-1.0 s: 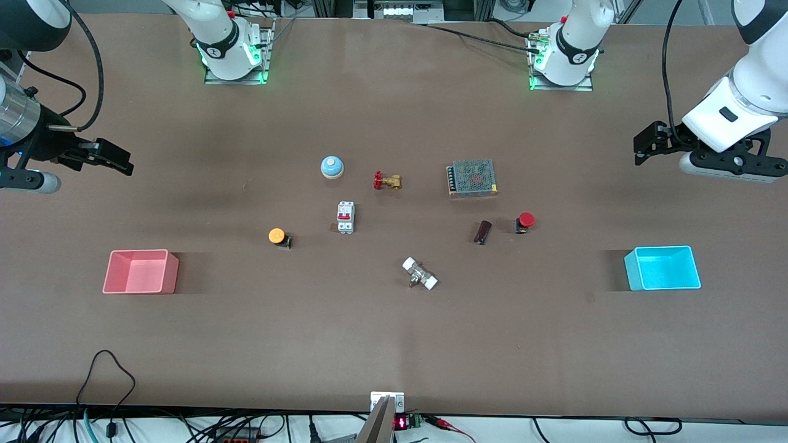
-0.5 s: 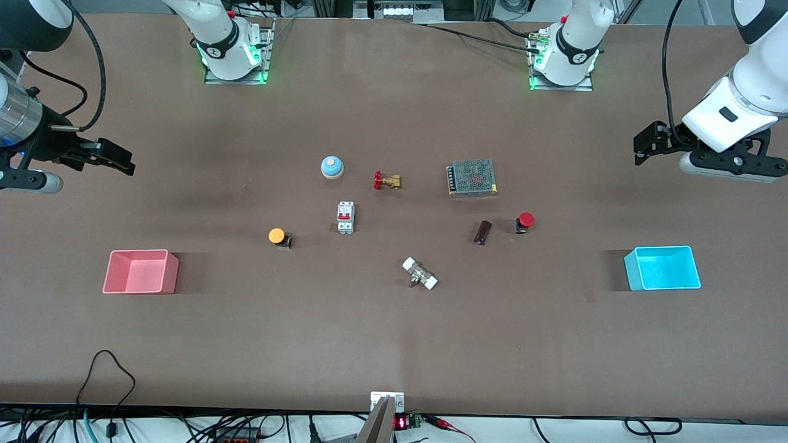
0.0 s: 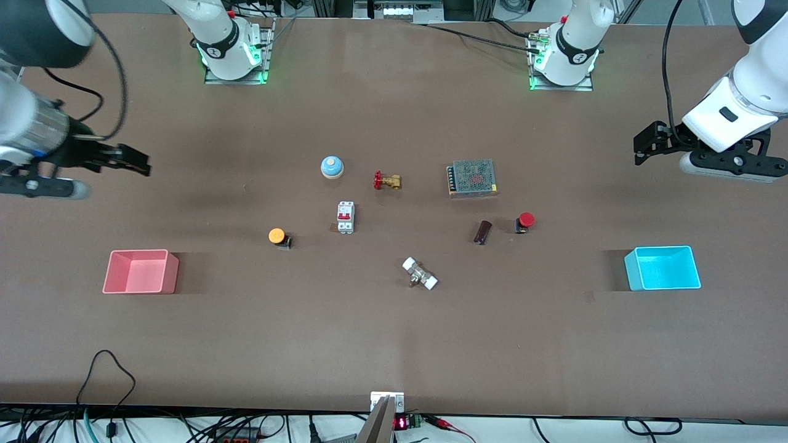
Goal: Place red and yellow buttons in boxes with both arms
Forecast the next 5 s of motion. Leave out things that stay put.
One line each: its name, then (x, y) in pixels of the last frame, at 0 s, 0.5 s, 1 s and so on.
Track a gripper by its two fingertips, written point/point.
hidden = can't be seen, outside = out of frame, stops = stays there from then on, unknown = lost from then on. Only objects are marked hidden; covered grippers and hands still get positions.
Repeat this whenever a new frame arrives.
yellow button: (280, 237) (280, 237) (280, 237) (280, 237) (280, 237) (280, 237) (280, 237) (280, 237) (280, 237) (229, 239) (158, 238)
red button: (524, 223) (524, 223) (524, 223) hidden hidden hidden hidden (665, 246) (680, 258) (674, 265) (664, 268)
robot's left gripper: (638, 161)/(688, 168) (623, 169)/(670, 176) (564, 207)/(604, 212) (516, 227)/(550, 230) (507, 222)/(539, 225) (514, 225)/(528, 226) (552, 227)/(566, 227) (632, 243)/(647, 241) (668, 261)/(682, 260) (660, 268)/(674, 267) (651, 270)/(664, 269)
robot's right gripper: (101, 169)/(146, 172) (167, 189)/(207, 190) (215, 205)/(252, 210) (243, 223)/(277, 227) (252, 230)/(285, 233) (257, 235)/(290, 238) (262, 235)/(294, 237) (266, 237)/(294, 238) (274, 239)/(288, 240) (258, 245)/(272, 245) (153, 241)/(170, 240)

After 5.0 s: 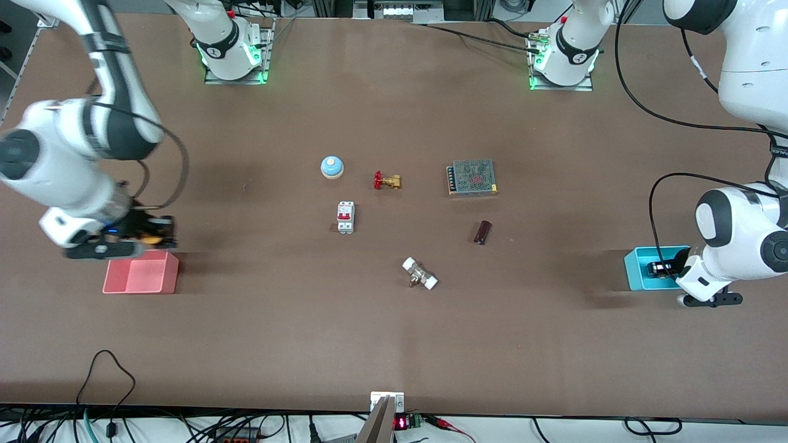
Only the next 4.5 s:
yellow button: (156, 237) (111, 244) (127, 262) (134, 265) (141, 268) stops
robot's left gripper: (651, 270)/(664, 269) (654, 263)/(686, 261) (671, 219)/(715, 221) (645, 190)/(693, 194) (652, 184)/(700, 187) (651, 185)/(700, 187) (653, 182)/(704, 184) (645, 172)/(695, 174) stops
robot's right gripper: (152, 241)/(169, 240) (110, 247)/(126, 246) (126, 266)/(141, 264) (137, 271)/(152, 269) (140, 271)/(155, 269) (140, 271)/(158, 269) (119, 274)/(153, 271) (90, 235)/(132, 230) (104, 175)/(153, 171) (93, 173)/(142, 170)

